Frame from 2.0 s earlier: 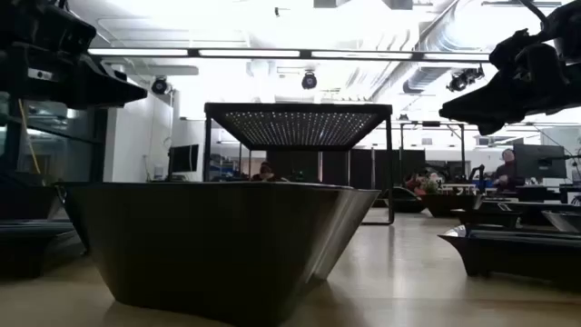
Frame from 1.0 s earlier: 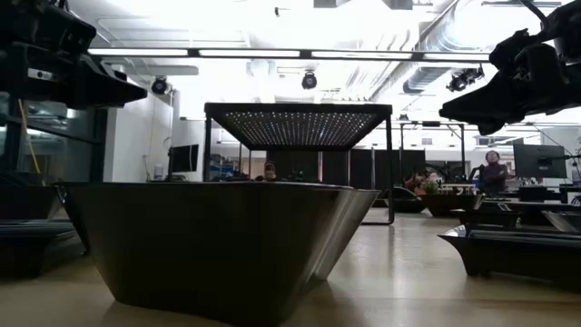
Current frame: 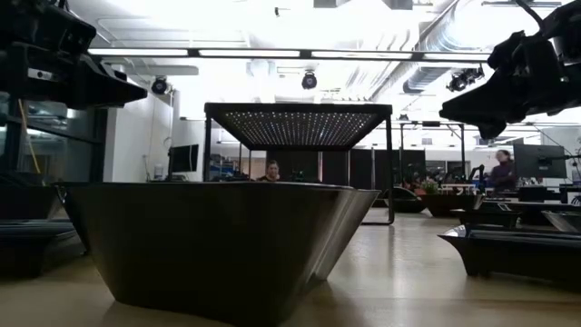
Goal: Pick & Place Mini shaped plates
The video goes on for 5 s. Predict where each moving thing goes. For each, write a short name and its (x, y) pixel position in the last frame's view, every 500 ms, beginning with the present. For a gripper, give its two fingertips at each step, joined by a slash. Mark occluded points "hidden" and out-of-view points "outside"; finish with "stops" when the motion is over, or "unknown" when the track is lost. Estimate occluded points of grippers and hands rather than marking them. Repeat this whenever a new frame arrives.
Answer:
robot's right gripper: (442, 107)/(439, 114) (440, 107)/(439, 116) (452, 122)/(458, 128) (448, 108)/(456, 112) (457, 144)/(465, 146) (459, 179)/(473, 178) (443, 199)/(457, 199) (451, 201)/(460, 200) (454, 201)/(459, 200) stops

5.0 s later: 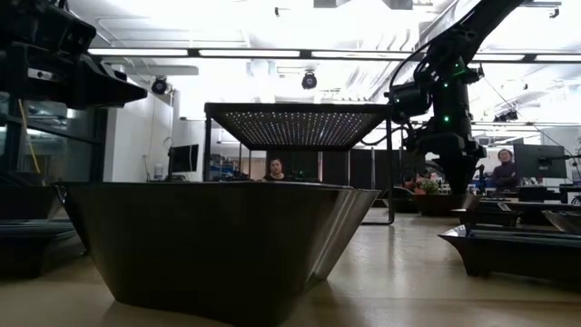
black square mini bowl: (444, 205) (448, 189) (451, 172) (455, 155) (409, 114) (363, 72) (334, 65) (316, 81) (299, 96) (293, 105) (284, 115)
robot's right gripper: (459, 200)/(459, 200) (470, 200)/(470, 200) (469, 184)/(469, 184) (466, 142)/(466, 142) (429, 101)/(429, 101) (375, 66)/(375, 66) (340, 57)/(340, 57) (324, 66)/(324, 66) (312, 99)/(312, 99) (310, 104)/(310, 104) (300, 116)/(300, 116)

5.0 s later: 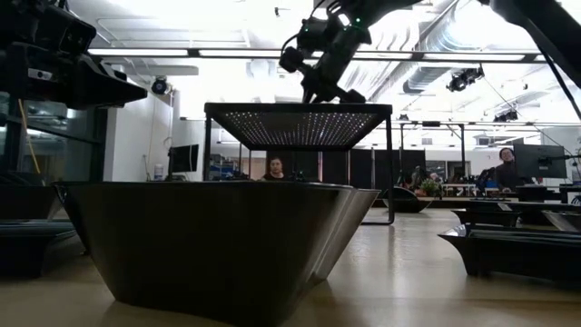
robot's right gripper: (300, 116)/(300, 116) (304, 120)/(304, 120) (305, 120)/(305, 120) (304, 122)/(304, 122) (303, 123)/(303, 124) (302, 122)/(304, 124) (305, 118)/(313, 124) (348, 86)/(357, 91) (369, 55)/(377, 61) (379, 23)/(388, 30) (488, 89)/(497, 95)

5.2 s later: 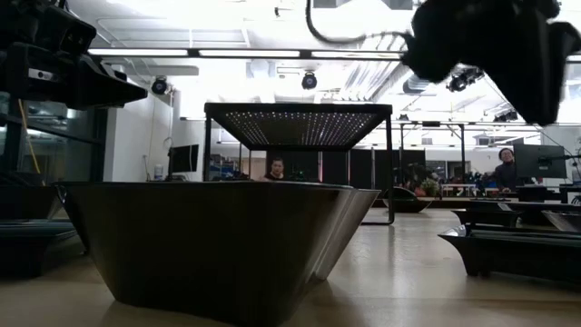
robot's right gripper: (537, 127)/(549, 129) outside outside outside outside outside outside outside outside outside (517, 74)/(517, 74)

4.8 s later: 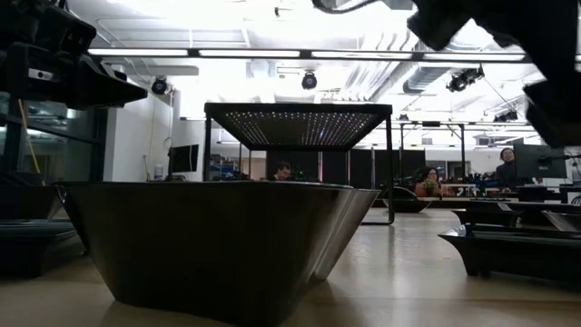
black square mini bowl: (574, 113) (467, 71) (395, 72) (324, 73) (300, 81) (294, 99) (285, 108) (284, 112) stops
robot's right gripper: (570, 91)/(570, 91) (449, 50)/(449, 50) (392, 55)/(392, 55) (331, 69)/(331, 69) (312, 76)/(312, 76) (310, 94)/(310, 94) (299, 102)/(299, 102) (300, 110)/(300, 110) (300, 111)/(298, 110) (301, 112)/(297, 110) (315, 110)/(309, 104)

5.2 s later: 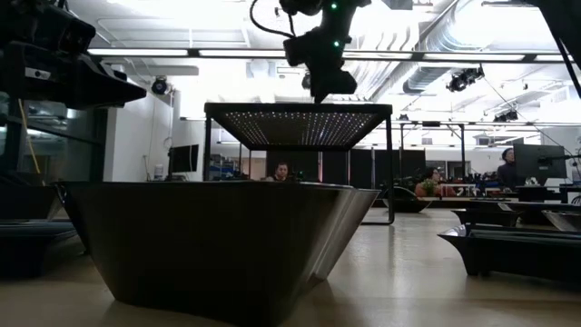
black square mini bowl: (216, 245) (216, 245) (216, 245) (216, 245) (216, 245) (216, 245) (217, 245) (219, 245) (221, 245) (229, 232) (245, 184)
robot's right gripper: (316, 104)/(313, 97) (306, 84)/(311, 77) (308, 65)/(315, 66) (346, 34)/(355, 45) (383, 40)/(395, 60) (348, 128)/(365, 147) (313, 171)/(333, 184) (297, 197)/(318, 208) (295, 214)/(311, 223) (304, 216)/(304, 217) (323, 117)/(323, 118)

